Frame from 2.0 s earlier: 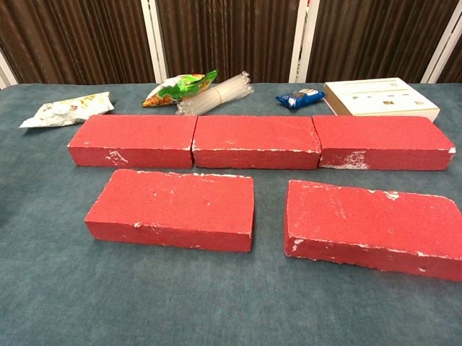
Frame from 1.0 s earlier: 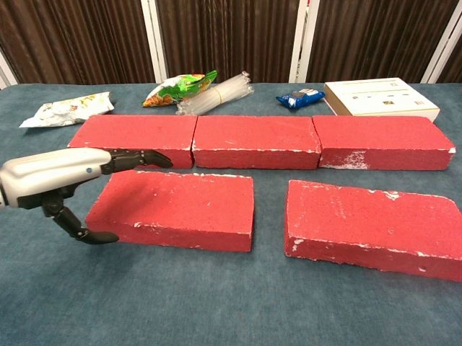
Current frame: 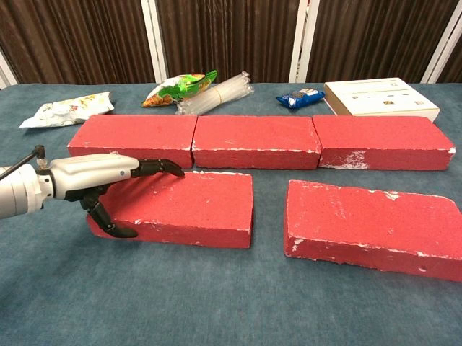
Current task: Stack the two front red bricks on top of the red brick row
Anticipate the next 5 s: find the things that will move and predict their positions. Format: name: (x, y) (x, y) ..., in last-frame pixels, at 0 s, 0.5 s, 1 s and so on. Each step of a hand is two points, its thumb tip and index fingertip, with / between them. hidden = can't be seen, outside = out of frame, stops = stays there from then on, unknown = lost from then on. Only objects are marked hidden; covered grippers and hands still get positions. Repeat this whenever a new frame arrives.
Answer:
red brick: (173, 207) (172, 170) (178, 115) (186, 106) (192, 117) (192, 121) stops
left robot hand: (138, 234)/(185, 175) (139, 197)/(182, 133) (148, 140)/(184, 80) (160, 127)/(190, 74) (166, 137)/(198, 85) (166, 140)/(199, 90) (165, 141)/(197, 91) (163, 140)/(196, 93) (149, 139)/(185, 88) (73, 174)/(114, 113) (8, 206)/(47, 138)

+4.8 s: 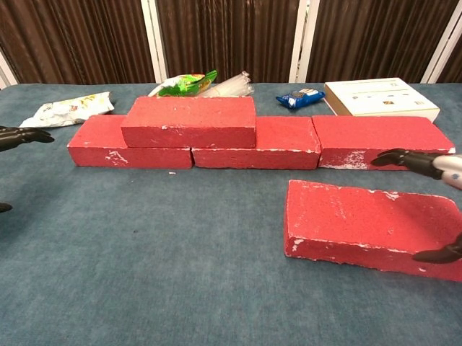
red brick: (380, 229) (380, 229) (383, 221) (379, 130) (366, 102) (351, 101) (341, 112) (334, 119) (332, 120) (330, 120) (327, 121)
left robot hand: (12, 208)/(54, 140) (2, 204)/(37, 135) (0, 203)/(31, 133) (0, 200)/(21, 130) (0, 200)/(16, 130) (0, 200)/(14, 130) (0, 201)/(15, 133) stops
right robot hand: (412, 257)/(371, 163) (365, 263)/(336, 179) (357, 252)/(333, 174) (355, 161)/(334, 86) (347, 129)/(324, 65) (336, 123)/(311, 69) (328, 133)/(301, 83) (321, 139)/(293, 90) (318, 140)/(290, 89) (316, 141)/(288, 89) (314, 142)/(286, 91)

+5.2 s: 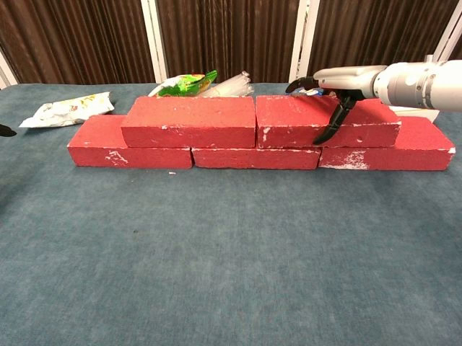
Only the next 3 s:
left robot hand: (0, 203)/(17, 134) (0, 201)/(17, 133) (0, 200)/(18, 131) (0, 203)/(21, 135) (0, 204)/(20, 135) (0, 203)/(19, 134) (0, 190)/(12, 121)
right robot hand: (313, 143)/(286, 92) (314, 141)/(287, 89) (391, 110)/(366, 48) (411, 121)/(397, 63) (396, 133)/(378, 78) (391, 134)/(375, 80) (419, 131)/(400, 69)

